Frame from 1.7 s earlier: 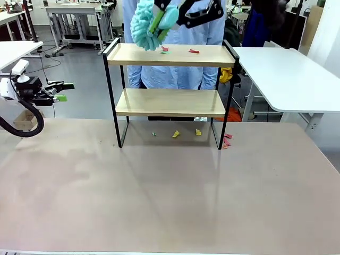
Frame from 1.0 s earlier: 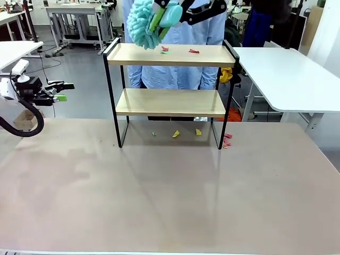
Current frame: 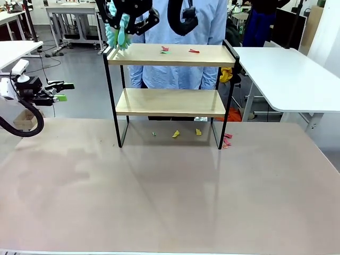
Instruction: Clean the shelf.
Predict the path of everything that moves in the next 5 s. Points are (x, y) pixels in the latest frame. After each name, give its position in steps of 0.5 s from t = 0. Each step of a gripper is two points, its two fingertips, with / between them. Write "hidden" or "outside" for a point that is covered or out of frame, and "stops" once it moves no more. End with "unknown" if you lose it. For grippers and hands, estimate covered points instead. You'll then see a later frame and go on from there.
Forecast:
turquoise microfiber duster: (118, 27) (121, 41) (123, 45) (134, 45) (167, 44) (201, 46) (215, 44) (225, 37) (215, 22) (190, 23) (204, 96)
pink paper scrap: (165, 49) (165, 49) (165, 49) (165, 49) hidden hidden hidden (227, 137) stops
light green paper scrap: (165, 53) (165, 53) (165, 53) (165, 53) (178, 52) hidden hidden (232, 148) stops
red paper scrap: (194, 51) (194, 51) (194, 51) (194, 51) (194, 51) hidden hidden (250, 137) stops
robot's right gripper: (120, 45)/(115, 43) (122, 59)/(118, 58) (123, 63)/(118, 62) (138, 62)/(133, 61) (168, 62)/(164, 60) (204, 67)/(200, 66) (235, 63)/(230, 62) (231, 64)/(227, 63) (230, 28)/(227, 26) (220, 51)/(218, 49) (253, 105)/(252, 106)

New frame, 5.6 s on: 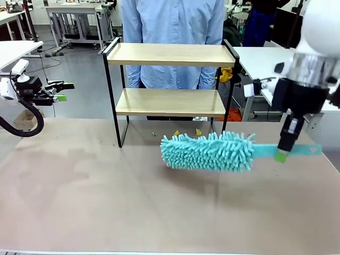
turquoise microfiber duster: (234, 152) (237, 160) (237, 161) (237, 161) (237, 161) (237, 161) (228, 160) (197, 154) (167, 146) (160, 146) (151, 144)
robot's right gripper: (278, 161)/(277, 163) (284, 170)/(283, 172) (284, 170)/(283, 172) (284, 170)/(283, 172) (284, 170)/(283, 172) (284, 170)/(283, 172) (278, 171)/(277, 173) (241, 166)/(239, 167) (183, 166)/(179, 166) (183, 166)/(179, 166) (166, 166)/(162, 166)

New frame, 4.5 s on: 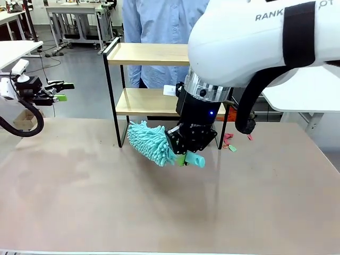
turquoise microfiber duster: (160, 146) (151, 144) (141, 141) (136, 136) (133, 138) (142, 141) (158, 142) (174, 144) (203, 145) (208, 140) (203, 137)
robot's right gripper: (183, 166)/(179, 166) (166, 166)/(162, 166) (145, 162)/(141, 161) (133, 156)/(129, 155) (127, 162)/(124, 162) (127, 161)/(124, 161) (143, 162)/(140, 162) (173, 166)/(170, 165) (207, 167)/(203, 166) (213, 163)/(210, 162) (208, 158)/(205, 157)

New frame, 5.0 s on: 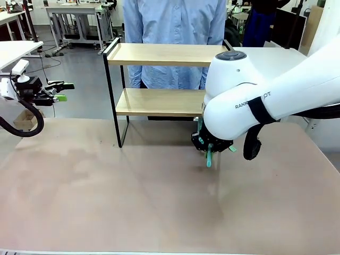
turquoise microfiber duster: (203, 137) (201, 138) (209, 142) (229, 147) (247, 148) (268, 146) (288, 144) (300, 143) (300, 143) (300, 143) (282, 132)
robot's left gripper: (68, 99)/(75, 87) (68, 99)/(75, 87) (68, 99)/(75, 87) (68, 99)/(75, 87) (68, 99)/(75, 87) (68, 99)/(75, 87) (68, 99)/(75, 87) (68, 99)/(75, 87) (68, 99)/(75, 87) (68, 99)/(75, 87) (79, 101)/(86, 89)
robot's right gripper: (208, 158)/(205, 157) (210, 155)/(206, 155) (233, 164)/(230, 164) (270, 169)/(268, 170) (276, 169)/(274, 170) (312, 156)/(311, 158) outside outside outside outside outside

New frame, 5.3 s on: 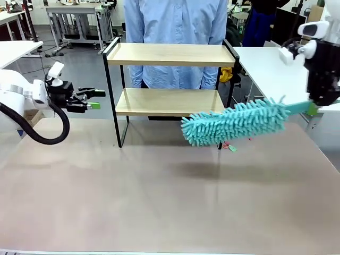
turquoise microfiber duster: (256, 117) (245, 116) (234, 115) (222, 113) (213, 114) stops
robot's left gripper: (101, 107)/(106, 95) (107, 120)/(110, 106) (111, 125)/(112, 111) (110, 125)/(111, 111) (118, 127)/(119, 114) (129, 130)/(130, 116) (139, 134)/(141, 120) (146, 130)/(147, 116) (159, 129)/(161, 115) (171, 131)/(173, 116) (176, 129)/(178, 116)
robot's right gripper: (309, 114)/(310, 116) (278, 107)/(279, 109) (272, 111)/(274, 114) (269, 111)/(270, 114) (257, 113)/(259, 115) stops

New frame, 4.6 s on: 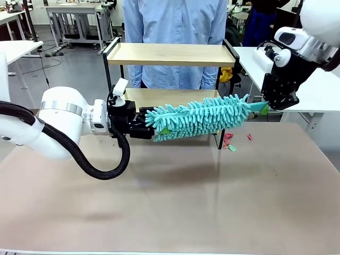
turquoise microfiber duster: (215, 115) (216, 114) (216, 114) (216, 115) (218, 116) (221, 118) (223, 121) (222, 110) (204, 70) (166, 10) (35, 3)
robot's left gripper: (173, 131)/(175, 116) (178, 127)/(180, 118) (181, 124)/(182, 121) (181, 124)/(182, 121) (181, 124)/(181, 121) (181, 125)/(181, 122) (181, 125)/(182, 122) (181, 124)/(181, 121) (173, 77)/(173, 74) (129, 17)/(127, 14) outside
robot's right gripper: (259, 113)/(260, 115) (259, 113)/(261, 115) (259, 113)/(261, 116) (259, 114)/(261, 116) (258, 103)/(269, 119) (279, 74)/(287, 92) (325, 46)/(328, 62) (329, 47)/(331, 62) stops

